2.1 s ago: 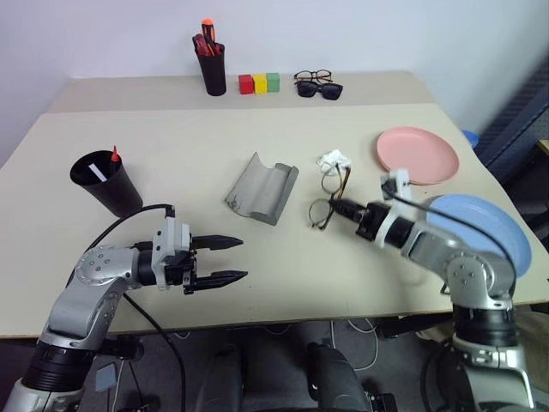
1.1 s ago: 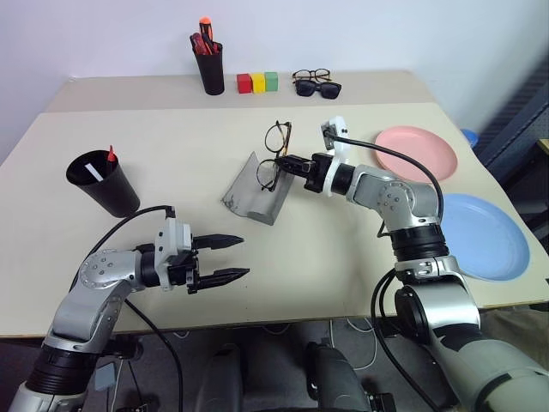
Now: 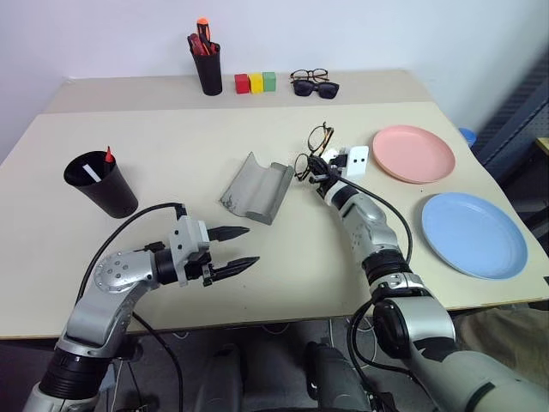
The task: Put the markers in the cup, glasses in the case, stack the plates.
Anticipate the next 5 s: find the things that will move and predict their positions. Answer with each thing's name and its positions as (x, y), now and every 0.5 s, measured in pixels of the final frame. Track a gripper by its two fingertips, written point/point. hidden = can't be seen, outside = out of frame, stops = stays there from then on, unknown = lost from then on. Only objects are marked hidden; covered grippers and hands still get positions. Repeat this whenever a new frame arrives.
round tortoiseshell eyeglasses: (313, 152) (317, 153) (314, 152) (360, 188) (371, 221) (367, 244) (368, 254) stops
grey glasses case: (257, 191) (257, 191) (256, 191) (256, 190) (258, 189) (264, 189) (269, 190) (271, 190) (277, 187) (282, 195) (288, 209)
blue plate: (474, 235) (474, 235) (473, 235) (476, 236) (478, 237) (485, 241) (490, 244) stops
crumpled white tissue: (330, 161) (330, 161) (329, 161) (331, 161) (332, 161) (339, 163) (344, 164) stops
left gripper: (250, 230)/(260, 257) (247, 233)/(257, 260) (246, 233)/(256, 261) (247, 235)/(257, 264) (250, 227)/(261, 254) (252, 208)/(266, 233) (260, 170)/(277, 184) (281, 173)/(291, 184) (289, 182)/(296, 192) (288, 196)/(294, 206) (289, 216)/(293, 227)
right gripper: (308, 158)/(312, 155) (311, 160)/(316, 157) (307, 159)/(311, 156) (360, 195)/(364, 191) (379, 218)/(382, 211) (380, 229)/(384, 214) (388, 220)/(399, 204) (394, 212)/(415, 201) (397, 213)/(423, 204) (395, 221)/(421, 212) (392, 231)/(419, 223)

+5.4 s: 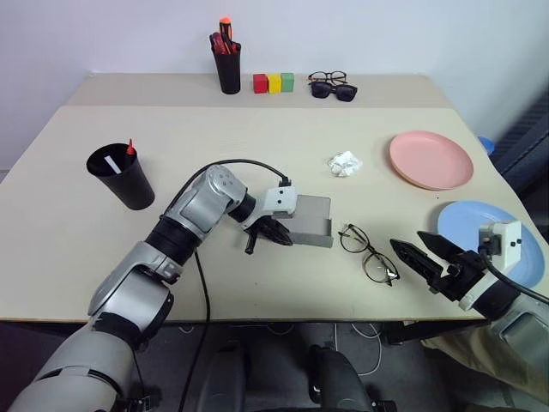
round tortoiseshell eyeglasses: (369, 255) (369, 255) (368, 255) (364, 258) (375, 248) (344, 176) (280, 214) (274, 204) (282, 219) (287, 227) (290, 228)
blue plate: (491, 245) (491, 245) (491, 245) (490, 244) (487, 243) (479, 238) (478, 237) (477, 237) (479, 237) stops
crumpled white tissue: (345, 164) (345, 164) (345, 164) (344, 164) (342, 164) (334, 163) (333, 162) (332, 161) (334, 161) stops
left gripper: (289, 233)/(293, 244) (292, 209)/(294, 231) (279, 195)/(286, 220) (255, 183)/(267, 208) (241, 173)/(256, 196) (234, 173)/(250, 195) (204, 218)/(211, 245) (203, 225)/(213, 252) (203, 211)/(215, 237) (216, 184)/(227, 204) (259, 169)/(260, 173)
right gripper: (389, 239)/(417, 232) (375, 251)/(396, 241) (360, 255)/(375, 245) (357, 254)/(365, 248) (372, 242)/(376, 239) (342, 173)/(346, 168) (276, 212)/(279, 208) (270, 202)/(273, 197) (288, 220)/(291, 205) (315, 234)/(329, 211) (364, 265)/(388, 242)

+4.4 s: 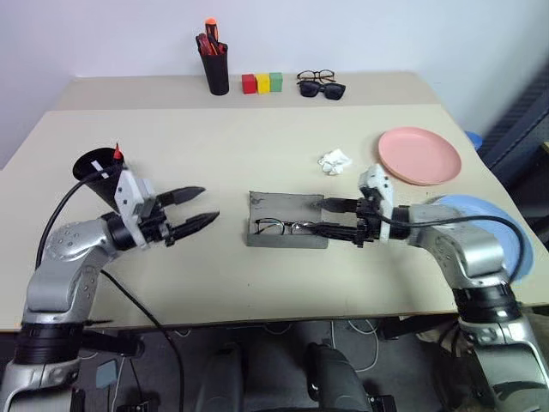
grey glasses case: (287, 221) (289, 221) (290, 224) (291, 230) (291, 235) (291, 235) (291, 235) (289, 235) stops
blue plate: (481, 239) (482, 239) (484, 241) (485, 242) (484, 242) (484, 241) (489, 243) (474, 208) (444, 149) (421, 152) (419, 152)
left gripper: (206, 189)/(220, 213) (255, 165)/(256, 168) (274, 186)/(276, 190) (280, 209)/(281, 213) (301, 210)/(304, 226) (326, 196)/(332, 229) (325, 194)/(335, 232) (315, 195)/(327, 231) (299, 196)/(315, 230) (284, 195)/(304, 227) (271, 194)/(293, 224)
right gripper: (303, 227)/(315, 203) (364, 265)/(387, 243) (367, 265)/(392, 240) (376, 252)/(404, 230) (402, 244)/(434, 230) (417, 245)/(446, 238) (430, 240)/(444, 236) (427, 207)/(433, 204) (403, 156)/(409, 152) (349, 153)/(370, 143) (324, 165)/(352, 152)

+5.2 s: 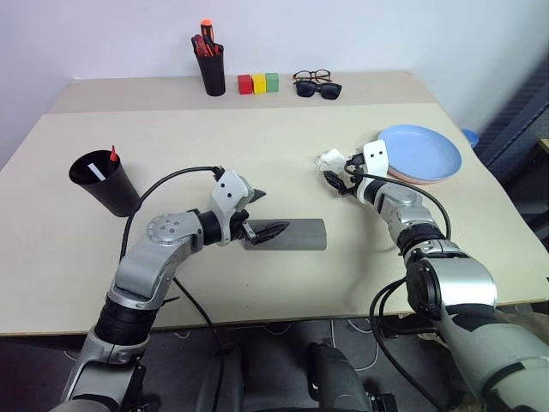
crumpled white tissue: (332, 161) (332, 161) (332, 161) (332, 161) (333, 160) (333, 159) (335, 162) (335, 162) (335, 162) (339, 152) (346, 136)
right gripper: (323, 172)/(352, 157) (341, 169)/(347, 164) (329, 173)/(352, 160) (328, 173)/(351, 160) (337, 166)/(343, 163) (339, 155)/(347, 152) (335, 154)/(355, 148) (330, 167)/(353, 157) (337, 173)/(348, 166) (346, 159)/(352, 155) (356, 136)/(361, 132)

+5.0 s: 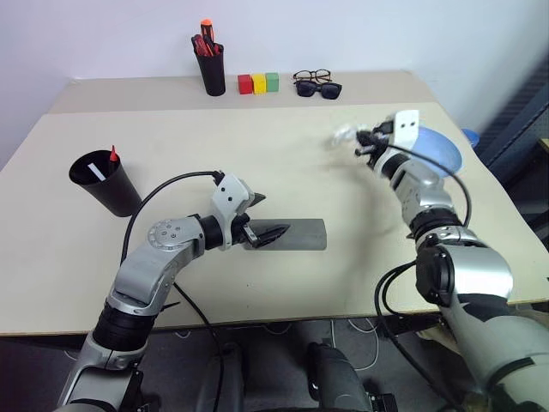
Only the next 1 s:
crumpled white tissue: (346, 136) (417, 135) (425, 143)
left gripper: (266, 197)/(290, 225) (264, 198)/(288, 226) (248, 201)/(274, 231)
right gripper: (356, 136)/(361, 132) (420, 113)/(436, 110) (404, 135)/(442, 123)

